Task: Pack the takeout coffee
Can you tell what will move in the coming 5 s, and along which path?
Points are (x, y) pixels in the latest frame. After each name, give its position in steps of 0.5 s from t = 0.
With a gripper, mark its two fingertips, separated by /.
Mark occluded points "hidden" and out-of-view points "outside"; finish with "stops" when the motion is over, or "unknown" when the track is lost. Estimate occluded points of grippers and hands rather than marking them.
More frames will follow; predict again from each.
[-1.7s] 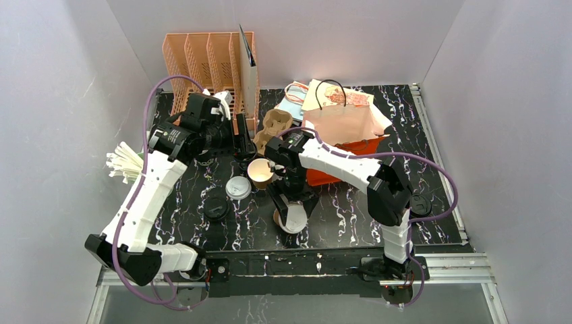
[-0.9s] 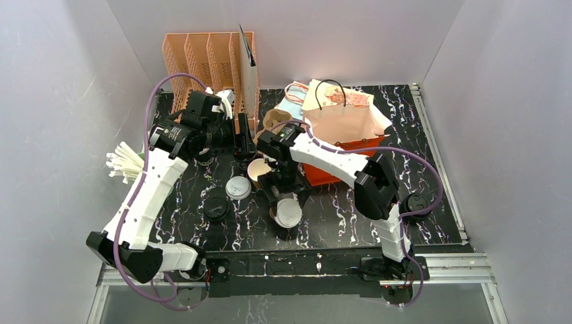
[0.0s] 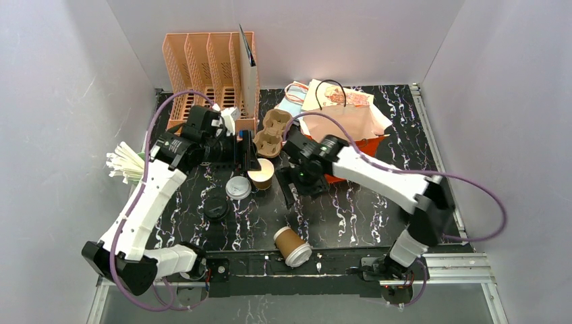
brown coffee cup with white lid: (292, 246) (295, 245) (299, 241) (286, 225) (274, 171) (270, 153) (268, 144) (268, 144) (269, 144) (269, 144) (259, 151)
orange paper bag: (344, 141) (344, 141) (344, 141) (344, 142) (348, 142) (356, 142) (361, 142) stops
left gripper: (253, 170)/(248, 132) (236, 182)/(243, 157) (227, 190)/(243, 176) (227, 188)/(242, 175) (238, 177)/(252, 165) (253, 166)/(256, 139) (264, 159)/(260, 124) (265, 158)/(260, 124) (267, 157)/(262, 123) (268, 156)/(261, 122) (258, 162)/(254, 126)
right gripper: (289, 206)/(317, 195) (284, 223)/(310, 213) (280, 236)/(308, 224) (271, 224)/(299, 210) (268, 156)/(294, 160) (269, 137)/(290, 155) (269, 128)/(288, 152) (269, 128)/(288, 152) (269, 128)/(288, 152) (270, 127)/(288, 152) (265, 121)/(284, 150)

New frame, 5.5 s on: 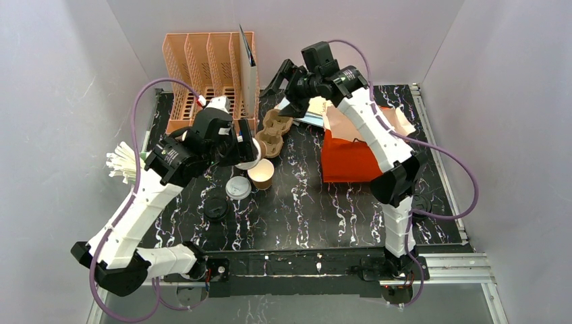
brown coffee cup with white lid: (251, 151) (292, 111) (324, 100) (329, 97) (323, 103) (316, 111) (311, 121) (304, 127) (301, 129) (301, 131) (305, 136)
orange paper bag: (362, 143) (362, 143) (362, 143) (359, 145) (339, 154) (327, 159) (327, 158) (324, 152) (321, 150) (313, 153) (311, 166)
left gripper: (251, 161)/(246, 124) (287, 121)/(277, 83) (316, 108)/(298, 74) (321, 103)/(301, 69) (314, 111)/(299, 73) (308, 118)/(298, 78) (304, 124)/(299, 85) (301, 129)/(299, 90) (299, 132)/(298, 92) (299, 133)/(299, 94) (302, 137)/(305, 99)
right gripper: (264, 94)/(282, 113) (341, 95)/(358, 100) (389, 109)/(407, 115) (387, 125)/(404, 130) (369, 143)/(380, 145) (357, 150)/(367, 150) (351, 138)/(368, 137) (343, 130)/(359, 126) (335, 126)/(349, 121) (333, 125)/(339, 128) (333, 150)/(338, 151)

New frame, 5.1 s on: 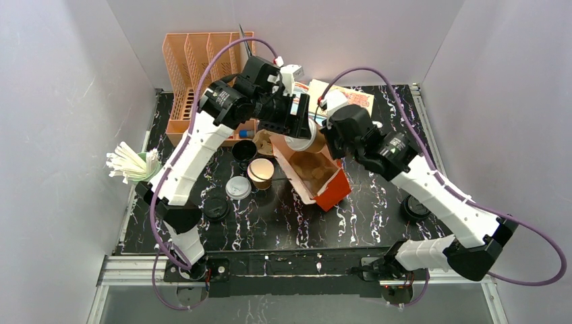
brown coffee cup with white lid: (306, 138) (315, 150) (313, 158) (309, 159) (311, 158) (314, 160) (317, 163) (318, 167) stops
orange paper bag: (311, 170) (317, 174) (318, 170) (320, 171) (322, 171) (325, 172) (327, 176) (329, 179) (328, 182) stops
left gripper: (303, 139)/(307, 100) (314, 149)/(322, 114) (316, 159)/(327, 128) (316, 168)/(333, 138) (319, 166)/(336, 137) (323, 169)/(340, 142) (327, 171)/(344, 145) (330, 174)/(347, 147) (333, 174)/(352, 149) (335, 173)/(354, 149) (337, 167)/(355, 141)
right gripper: (333, 157)/(338, 158) (339, 167)/(344, 169) (343, 172)/(348, 173) (344, 173)/(349, 174) (347, 174)/(352, 175) (350, 177)/(355, 178) (351, 180)/(357, 181) (352, 184)/(357, 185) (352, 185)/(358, 186) (354, 186)/(360, 188) (343, 183)/(357, 187)

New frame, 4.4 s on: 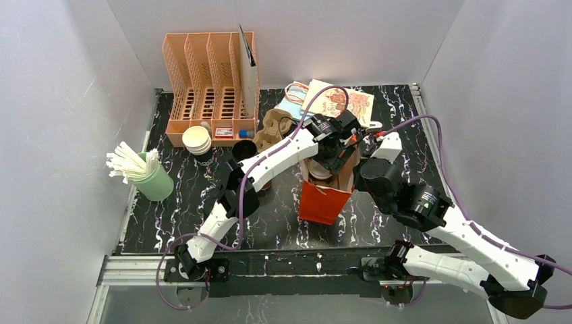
brown coffee cup with white lid: (321, 170) (321, 170) (322, 171) (319, 174) (318, 175) (318, 175) (318, 175) (320, 174) (316, 174) (312, 179) (319, 187)
left gripper: (334, 174)/(354, 149) (337, 167)/(355, 142) (344, 159)/(358, 132) (344, 147)/(355, 112) (322, 113)/(320, 70) (299, 114)/(293, 75) (299, 120)/(301, 84) (304, 122)/(304, 90) (299, 133)/(300, 106) (292, 142)/(289, 116) (299, 159)/(295, 133)
right gripper: (355, 186)/(360, 188) (345, 183)/(358, 187) (346, 184)/(357, 188) (347, 184)/(359, 186) (339, 171)/(357, 175) (323, 139)/(336, 142) (319, 153)/(329, 155) (322, 152)/(332, 154) (321, 152)/(333, 153) (318, 155)/(329, 154) (312, 156)/(322, 155)

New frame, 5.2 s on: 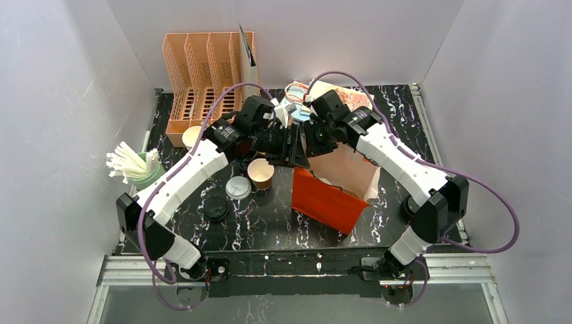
left gripper: (305, 166)/(298, 138) (300, 154)/(293, 127) (301, 155)/(295, 129) (298, 151)/(300, 133) (300, 152)/(305, 135) (302, 153)/(308, 136) (302, 153)/(308, 136) (300, 150)/(306, 134) (299, 148)/(305, 132) (301, 144)/(307, 129) (304, 139)/(310, 124)
right gripper: (308, 156)/(319, 155) (314, 173)/(328, 170) (319, 184)/(335, 181) (315, 194)/(333, 189) (311, 203)/(332, 197) (311, 207)/(332, 201) (314, 206)/(334, 199) (314, 198)/(334, 192) (315, 190)/(335, 186) (312, 186)/(332, 181) (314, 179)/(335, 177)

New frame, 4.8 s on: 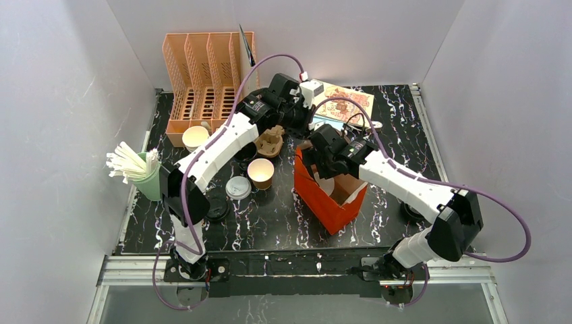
brown coffee cup with white lid: (324, 183) (325, 183) (326, 183) (326, 183) (324, 181) (320, 178) (315, 172) (304, 160) (308, 157) (304, 150) (285, 146)
orange paper bag: (331, 186) (331, 185) (331, 184) (331, 184) (330, 184) (324, 180) (319, 174) (316, 169) (322, 172) (325, 170) (328, 168)
left gripper: (304, 139)/(310, 124) (304, 138)/(310, 124) (304, 138)/(310, 124) (304, 138)/(310, 124) (304, 139)/(310, 124) (301, 142)/(305, 127) (297, 136)/(303, 122) (303, 128)/(309, 114) (308, 131)/(313, 117) (299, 123)/(301, 105) (271, 105)/(265, 72)
right gripper: (314, 179)/(334, 177) (315, 179)/(335, 177) (316, 179)/(336, 176) (317, 179)/(337, 175) (315, 181)/(335, 179) (310, 177)/(330, 181) (309, 169)/(326, 177) (312, 158)/(320, 168) (318, 153)/(325, 161) (315, 144)/(322, 149) (299, 139)/(304, 142)

